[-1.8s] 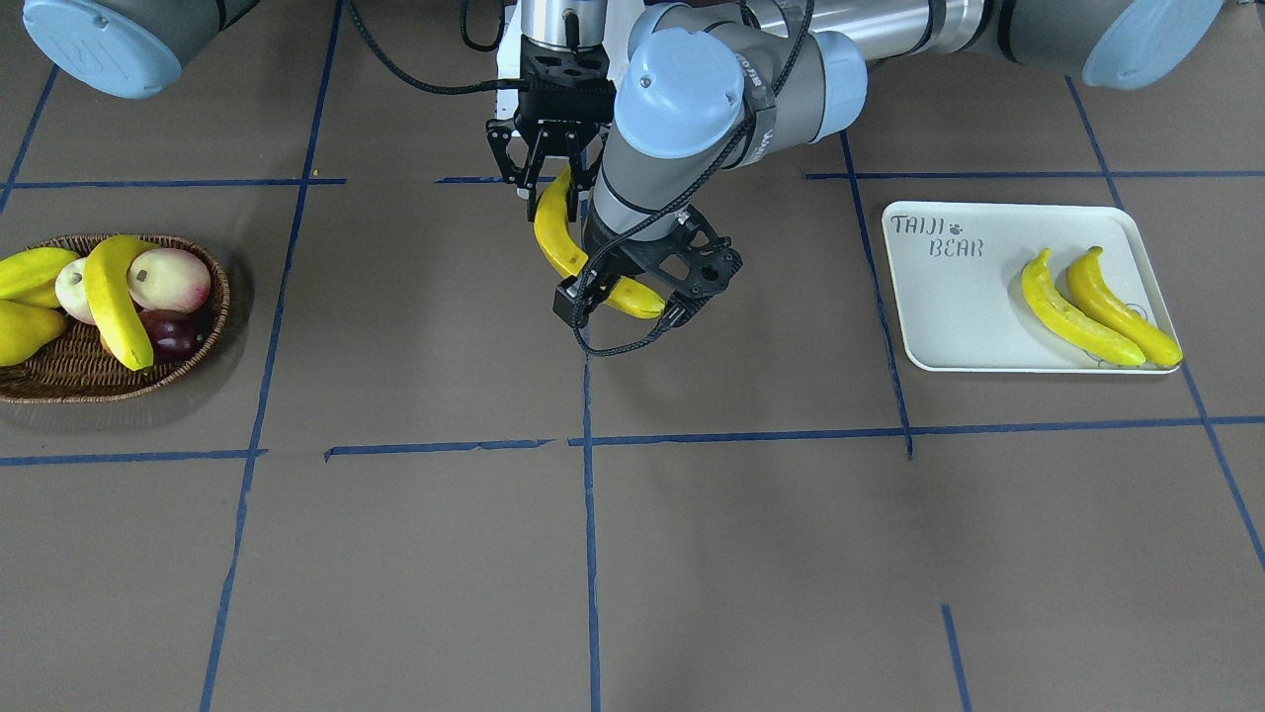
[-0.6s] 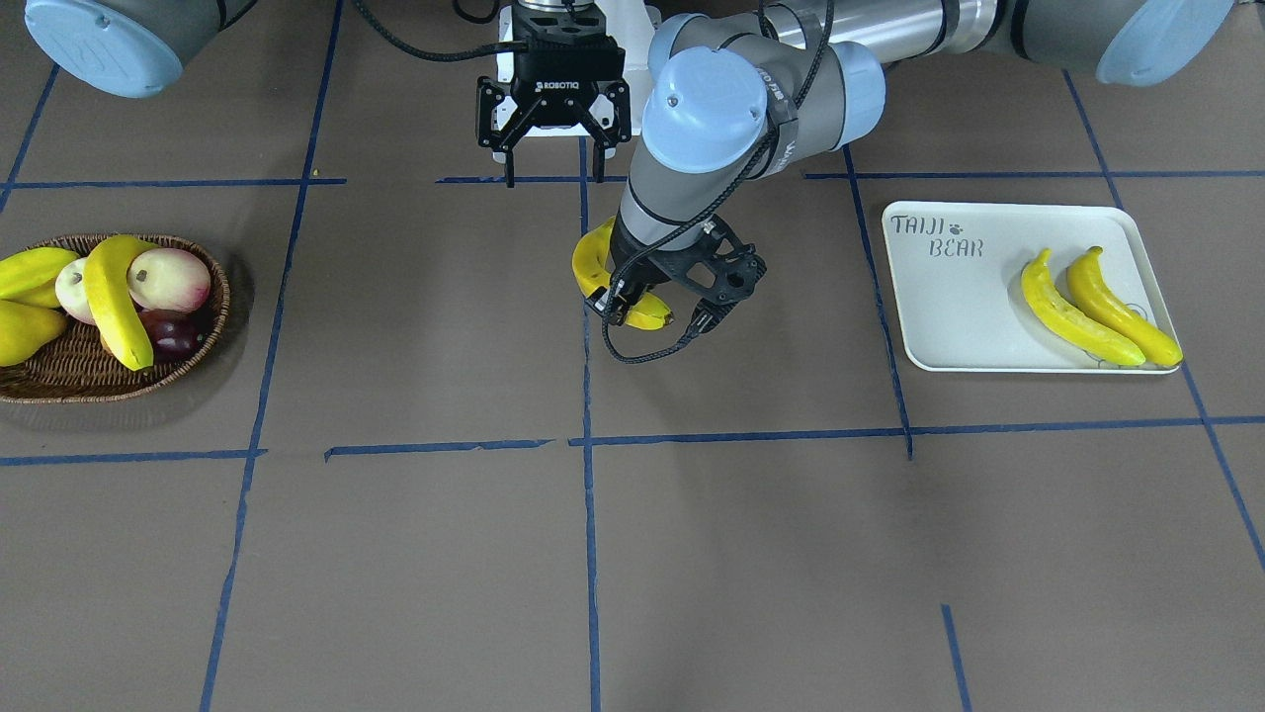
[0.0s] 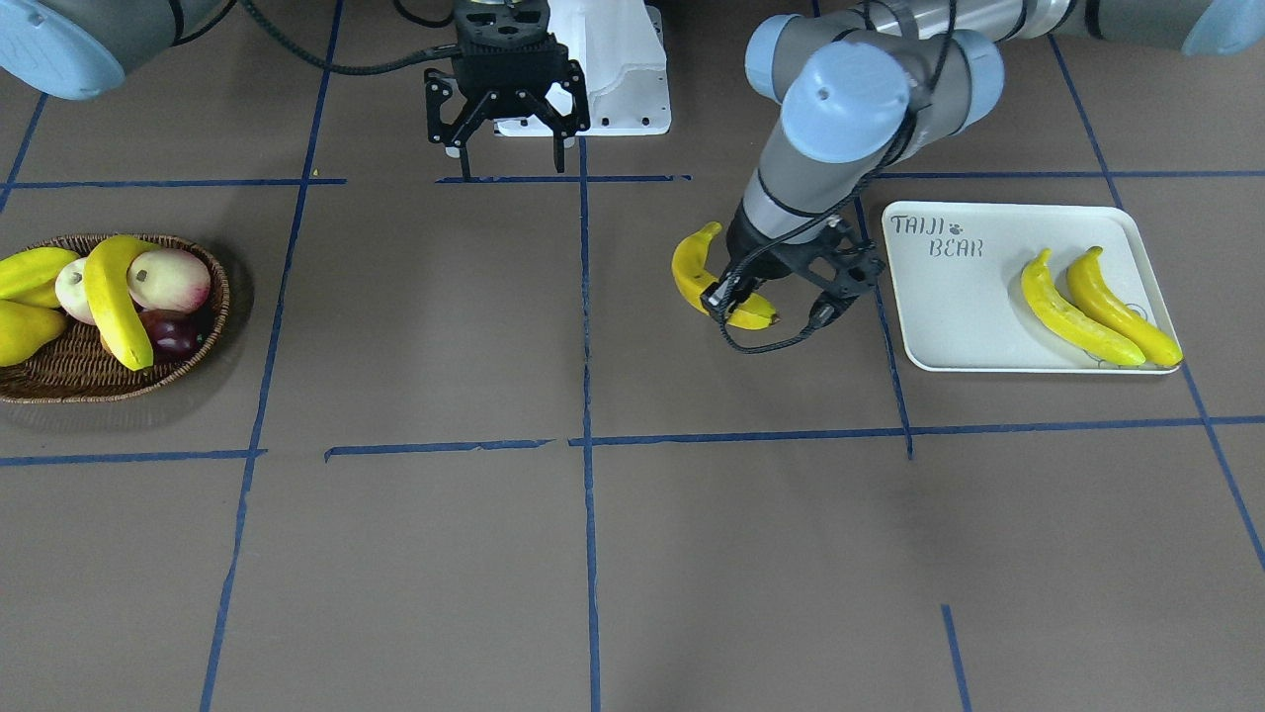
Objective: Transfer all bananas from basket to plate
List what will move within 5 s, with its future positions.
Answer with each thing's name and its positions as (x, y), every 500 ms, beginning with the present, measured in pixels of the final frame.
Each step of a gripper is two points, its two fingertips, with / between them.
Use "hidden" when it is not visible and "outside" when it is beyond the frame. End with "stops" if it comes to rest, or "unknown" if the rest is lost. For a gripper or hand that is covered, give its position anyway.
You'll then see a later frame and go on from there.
yellow banana: (712, 287) (812, 286) (913, 285) (1014, 285) (1024, 297) stops
yellow banana: (115, 301) (115, 301) (115, 301) (115, 301) (115, 301) (115, 301) (116, 301) (124, 300) (133, 299) (198, 304) (301, 313)
robot's left gripper: (733, 302)/(716, 318) (889, 272)/(869, 283) (1003, 258)/(981, 266) (1038, 281)/(1016, 288) (1088, 271)/(1027, 286) (1083, 272)/(1023, 286) (1083, 271)/(1023, 286) (1084, 270)/(1024, 284) (1086, 265)/(1025, 279) (1081, 262)/(1020, 276) (1044, 252)/(985, 263)
robot's right gripper: (558, 169)/(472, 178) (468, 207)/(379, 218) (389, 233)/(297, 245) (366, 240)/(274, 254) (309, 248)/(218, 266) (201, 235)/(115, 256) (147, 234)/(73, 260) (147, 258)/(86, 280) (147, 273)/(119, 284) (146, 253)/(117, 265) (276, 274)/(248, 291)

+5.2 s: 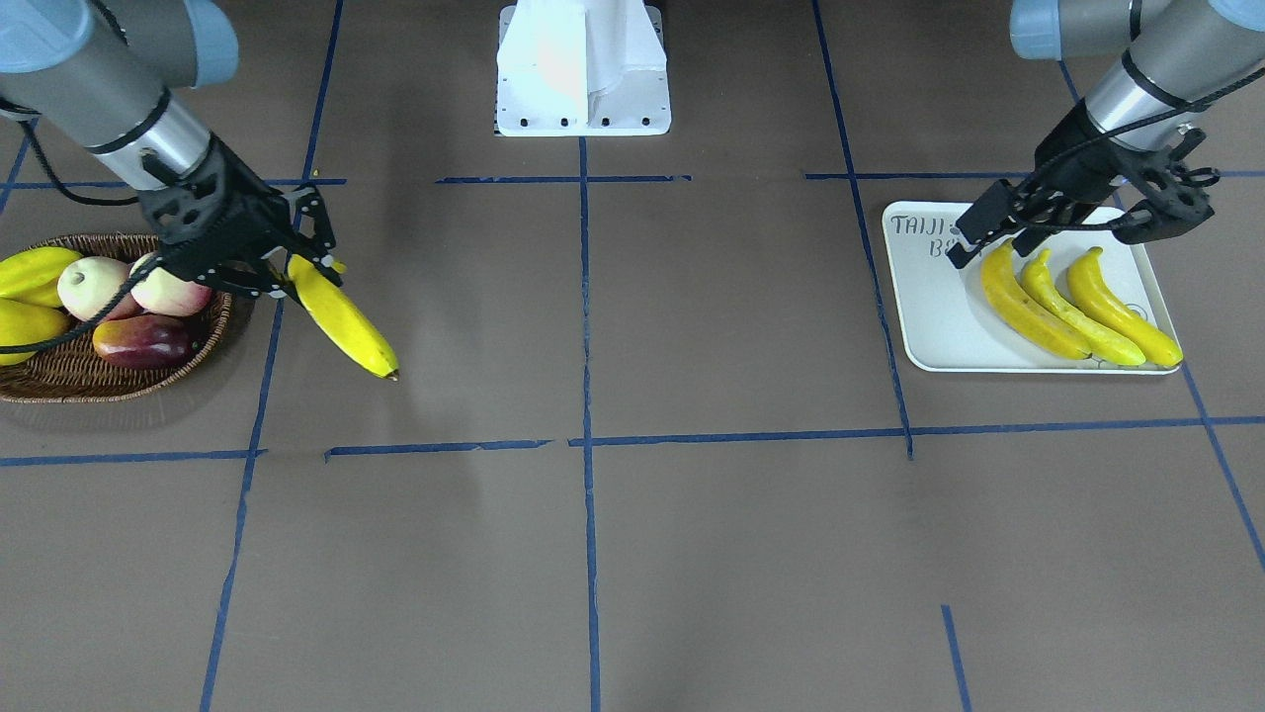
yellow banana: (338, 316) (442, 293) (546, 271) (591, 258) (617, 248) (636, 241) (636, 240) (671, 256) (722, 275) (826, 289) (929, 303)
robot's left gripper: (1012, 252)/(953, 262) (878, 237)/(821, 248) (788, 244)/(739, 248) (697, 264)/(651, 272) (661, 254)/(615, 266) (634, 250)/(603, 262) (629, 258)/(612, 265) (636, 267)/(621, 274) (721, 305)/(708, 313) (874, 323)/(861, 331) (975, 318)/(960, 327)
robot's right gripper: (338, 283)/(310, 302) (469, 275)/(443, 292) (554, 238)/(528, 253) (619, 216)/(594, 231) (636, 206)/(611, 222) (638, 203)/(613, 219) (641, 199)/(614, 215) (650, 177)/(584, 220) (578, 212)/(508, 248) (472, 277)/(396, 300) (406, 301)/(327, 324)

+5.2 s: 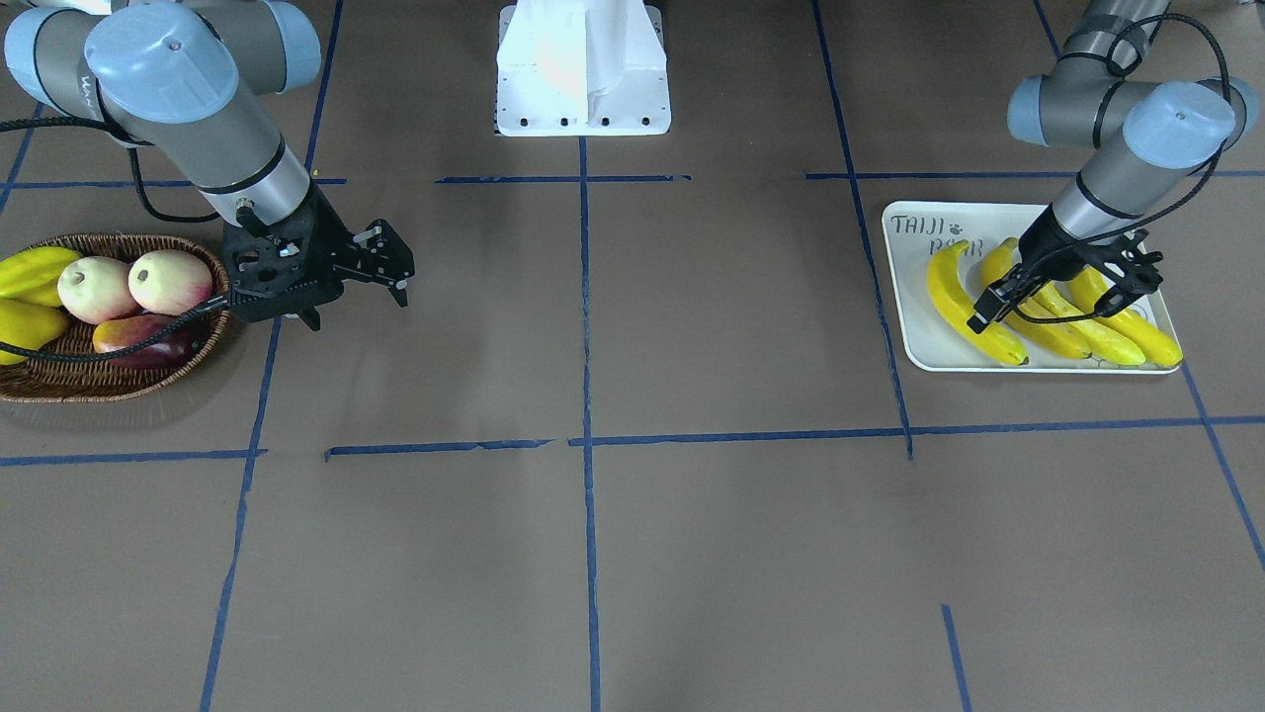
robot's left gripper: (989, 320)/(974, 329) (1082, 308)/(1037, 323) (1187, 300)/(1124, 300) outside/(1227, 257) outside outside outside stops
robot's right gripper: (402, 302)/(323, 325) (362, 316)/(279, 338) (209, 331)/(116, 363) (21, 322)/outside outside outside outside stops

